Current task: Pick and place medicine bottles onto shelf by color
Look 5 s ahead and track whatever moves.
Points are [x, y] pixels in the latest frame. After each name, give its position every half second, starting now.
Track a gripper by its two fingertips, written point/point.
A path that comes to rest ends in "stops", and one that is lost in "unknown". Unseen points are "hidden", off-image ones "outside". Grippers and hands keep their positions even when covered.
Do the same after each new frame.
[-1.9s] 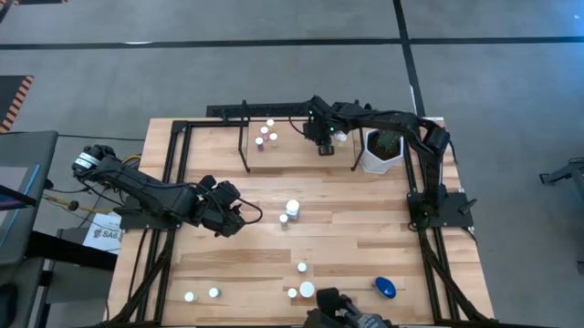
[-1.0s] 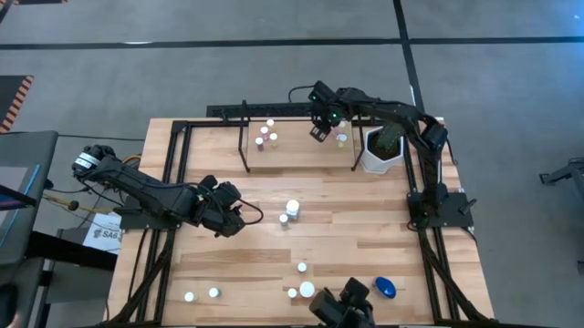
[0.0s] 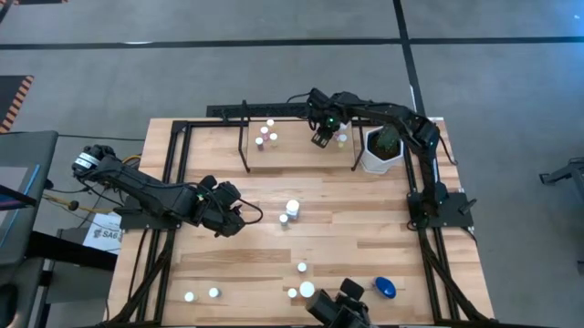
pink medicine bottle: [336, 134] [331, 130] [325, 126] [324, 122] hidden [310, 155] [305, 166] [305, 166] [307, 164] [285, 163] [284, 164]
robot's left gripper: [235, 195]/[241, 205] [235, 196]/[241, 205] [239, 196]/[245, 206] [254, 180]/[261, 190] [289, 185]/[291, 199] [293, 174]/[294, 188] [294, 170]/[296, 184] [295, 166]/[296, 181] [290, 150]/[292, 170] [289, 152]/[289, 177] [287, 157]/[287, 181]
robot's right gripper: [324, 135]/[328, 129] [318, 137]/[321, 132] [303, 125]/[306, 120] [310, 121]/[313, 116] [304, 136]/[307, 128] [309, 159]/[310, 150] [304, 165]/[304, 156] [305, 165]/[305, 156] [317, 162]/[316, 152] [289, 163]/[289, 152] [289, 164]/[289, 153]

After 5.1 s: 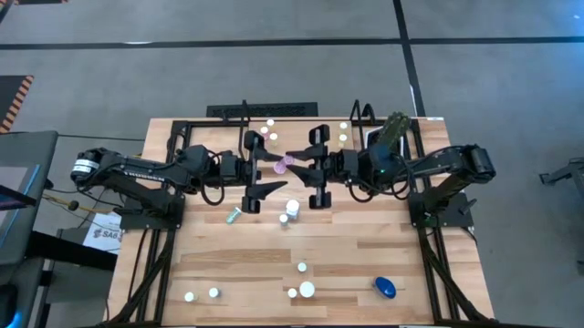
pink medicine bottle: [284, 164] [284, 166] [285, 174] [287, 185] hidden hidden hidden hidden hidden hidden hidden
robot's left gripper: [287, 158]/[287, 180] [286, 164]/[286, 173] [288, 164]/[288, 173] [289, 183]/[289, 190] [246, 208]/[248, 212] [206, 210]/[209, 215] [204, 220]/[207, 225] [213, 221]/[215, 226] [215, 220]/[218, 226] [215, 213]/[219, 222] [215, 212]/[219, 221]
robot's right gripper: [290, 165]/[290, 154] [291, 167]/[290, 156] [299, 166]/[299, 150] [317, 179]/[318, 160] [305, 184]/[309, 167] [306, 178]/[310, 162] stops

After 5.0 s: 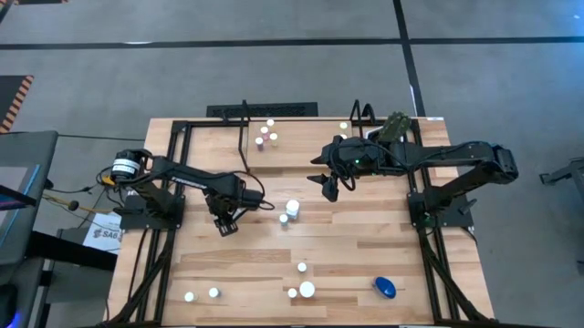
robot's left gripper: [215, 212]/[219, 221] [216, 213]/[218, 219] [228, 203]/[229, 208] [252, 186]/[253, 192] [266, 170]/[266, 175] [266, 151]/[264, 156] [258, 153]/[256, 158] [257, 155]/[255, 160] [259, 154]/[257, 159] [259, 149]/[256, 158] [266, 154]/[265, 168]
robot's right gripper: [307, 177]/[312, 161] [308, 176]/[312, 160] [324, 163]/[330, 148] [328, 160]/[335, 146] stops

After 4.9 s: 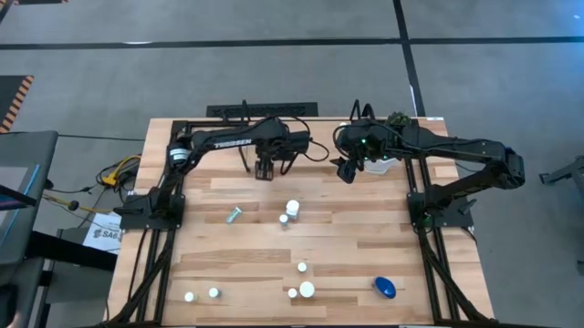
blue medicine bottle: [284, 221] [284, 221] hidden hidden [284, 221] [284, 221] [282, 218] [276, 200] [275, 172] [275, 161] [273, 158]
robot's left gripper: [263, 150]/[262, 163] [272, 178]/[273, 192] [280, 206]/[283, 220] [285, 211]/[291, 223] [281, 211]/[288, 223] [282, 212]/[287, 222] [284, 214]/[286, 218] [276, 193]/[280, 197] [276, 166]/[281, 169] [274, 158]/[279, 160] [268, 156]/[273, 159]

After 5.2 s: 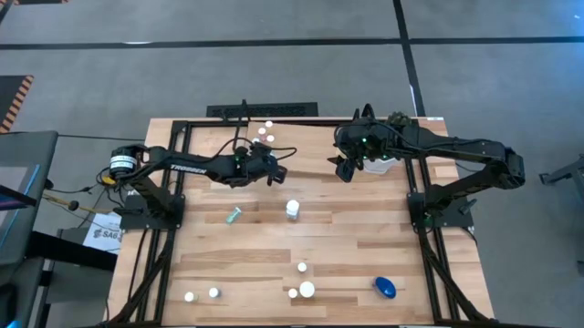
blue medicine bottle: [272, 157] [271, 148] [272, 141] [281, 137] [287, 133] [287, 131] stops
robot's left gripper: [269, 156]/[274, 158] [277, 154]/[280, 158] [277, 154]/[281, 158] [282, 143]/[286, 147] [287, 130]/[290, 134] [285, 129]/[289, 132] [283, 128]/[286, 131] [283, 128]/[286, 131] [282, 127]/[286, 131] [282, 124]/[288, 129] [281, 131]/[287, 138]

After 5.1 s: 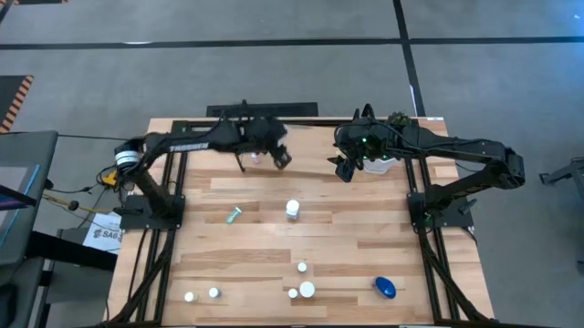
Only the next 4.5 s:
robot's left gripper: [279, 139]/[285, 147] [255, 201]/[263, 209] [231, 260]/[241, 264] [215, 281]/[226, 283] [212, 288]/[224, 291] [211, 291]/[222, 293] [214, 291]/[220, 293] [222, 281]/[228, 283] [243, 234]/[248, 238] [263, 200]/[267, 205]

